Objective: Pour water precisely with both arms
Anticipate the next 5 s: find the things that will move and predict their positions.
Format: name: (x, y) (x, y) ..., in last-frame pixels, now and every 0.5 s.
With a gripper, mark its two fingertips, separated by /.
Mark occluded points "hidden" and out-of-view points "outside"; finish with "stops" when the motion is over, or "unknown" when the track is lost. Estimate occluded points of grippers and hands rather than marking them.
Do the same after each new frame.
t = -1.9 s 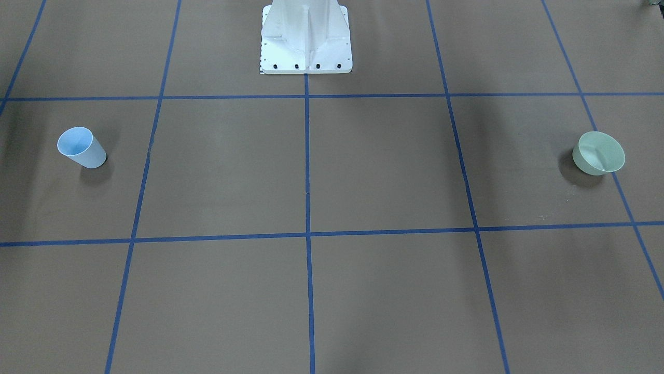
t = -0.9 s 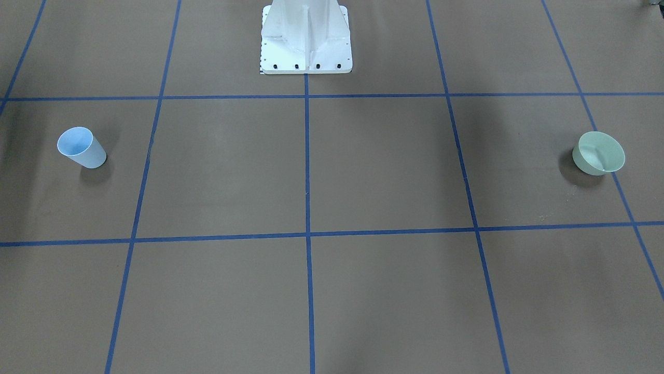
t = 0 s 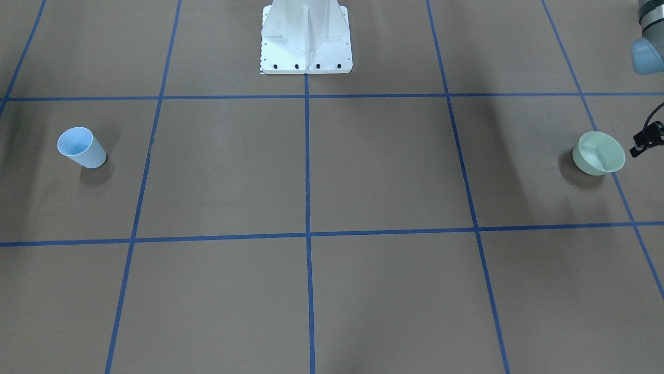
pale green bowl: (599, 154) (599, 154) (599, 154) (599, 154) (592, 152) (583, 149) (568, 149) (516, 148) (422, 158) (330, 169) (320, 181)
robot's left gripper: outside/(634, 155) (646, 154)/(612, 153) (635, 152)/(602, 152) (627, 150)/(598, 150) (609, 152)/(603, 152) (598, 150)/(597, 150) (595, 146)/(594, 146) (540, 143)/(539, 143) (417, 139)/(416, 139) (348, 161)/(347, 161) (326, 180)/(325, 180)

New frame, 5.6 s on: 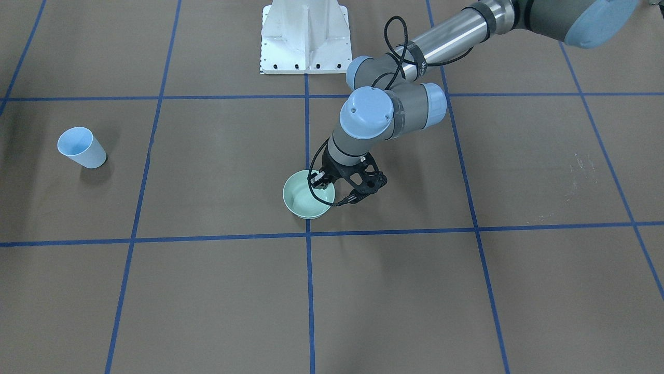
robot's left gripper: (332, 182)/(322, 188) (349, 176)/(319, 194) (360, 171)/(329, 190) (374, 159)/(342, 178) (382, 161)/(351, 180) (388, 161)/(358, 180) (389, 161)/(358, 180) (397, 162)/(366, 180) stops
robot's right gripper: outside outside outside outside outside (30, 120)/outside (69, 117)/(28, 115) (99, 114)/(60, 112) (104, 127)/(66, 124) (106, 135)/(68, 132) (105, 143)/(66, 140)

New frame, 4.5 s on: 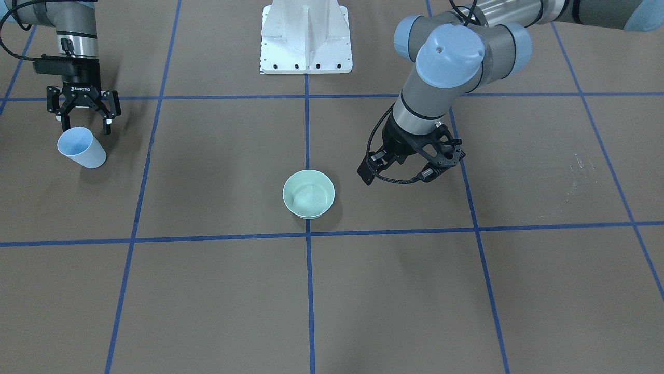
light blue cup: (82, 148) (82, 148) (82, 148) (81, 148) (80, 149) (89, 151) (121, 154) (154, 157) (192, 154) (233, 149) (267, 146)
robot's left gripper: (398, 162)/(368, 181) (398, 163)/(368, 181) (399, 163)/(369, 182) (399, 163)/(369, 182) (400, 164)/(370, 183) (399, 164)/(370, 183) (399, 163)/(369, 182) (425, 163)/(392, 177) (500, 173)/(464, 181) (551, 179)/(511, 184) (569, 181)/(528, 186)
robot's right gripper: (106, 135)/(68, 132) (105, 143)/(66, 139) (106, 147)/(68, 144) (100, 151)/(61, 147) (102, 155)/(63, 151) (104, 160)/(69, 156) (102, 164)/(70, 162) (156, 165)/(123, 173) (222, 163)/(191, 175) (269, 150)/(242, 163) (281, 152)/(255, 167)

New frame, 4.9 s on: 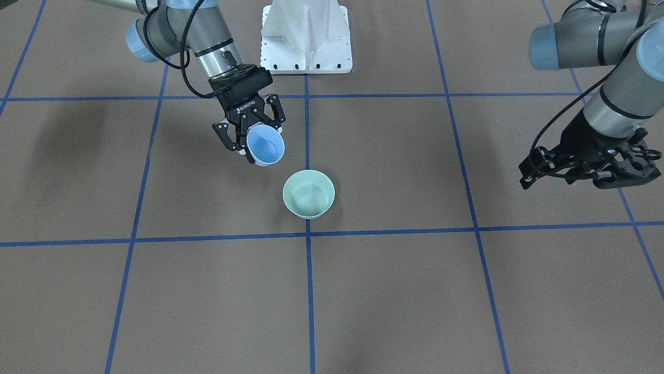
light blue cup: (265, 144) (273, 151) (282, 157) (290, 162) (294, 163) (297, 165) (296, 165) (293, 164) (290, 163) stops
robot's left gripper: (566, 181)/(525, 185) (573, 183)/(532, 188) (577, 184)/(536, 190) (584, 185)/(542, 190) stops
robot's right gripper: (280, 150)/(254, 165) (286, 160)/(262, 178) (295, 160)/(272, 178) (302, 160)/(279, 176) (302, 158)/(279, 173) (301, 158)/(278, 173) stops

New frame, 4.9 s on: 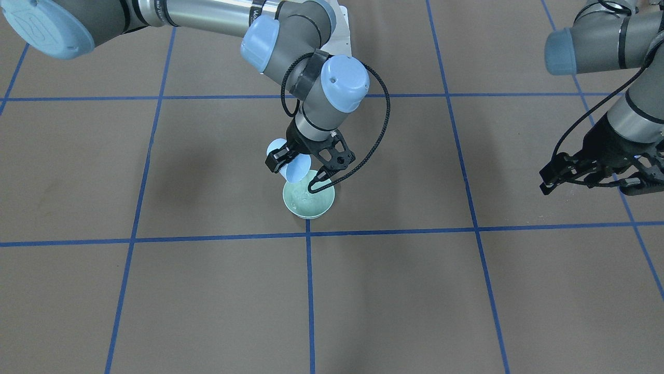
light blue cup: (289, 161) (276, 165) (255, 169) (157, 170) (74, 170) (48, 170) (21, 170) (1, 168) (8, 162) (14, 155) (17, 154)
robot's left gripper: (585, 184)/(544, 190) (585, 184)/(544, 190) (584, 184)/(543, 190) (583, 184)/(542, 190) (583, 182)/(542, 188) (575, 173)/(536, 180) stops
robot's right gripper: (296, 157)/(274, 170) (297, 160)/(274, 174) (271, 166)/(243, 181) (204, 174)/(166, 183) (84, 183)/(44, 178) outside outside (1, 171)/outside (13, 165)/outside (28, 162)/outside (31, 161)/outside

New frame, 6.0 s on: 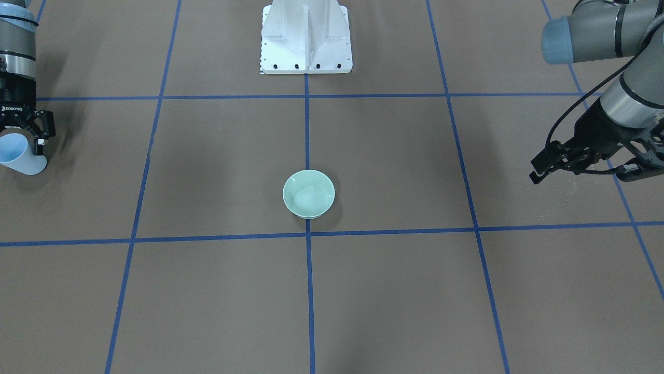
robot's left gripper: (572, 172)/(534, 179) (572, 170)/(534, 178) (572, 171)/(534, 178) (571, 171)/(533, 178) (557, 170)/(518, 175) (485, 163)/(447, 166) (411, 152)/(373, 157) (360, 160)/(322, 166) (346, 181)/(311, 188) (343, 187)/(313, 193) (330, 191)/(327, 192)
robot's right gripper: (36, 155)/outside (18, 145)/outside (18, 141)/outside (26, 138)/outside (31, 132)/outside outside outside outside outside stops

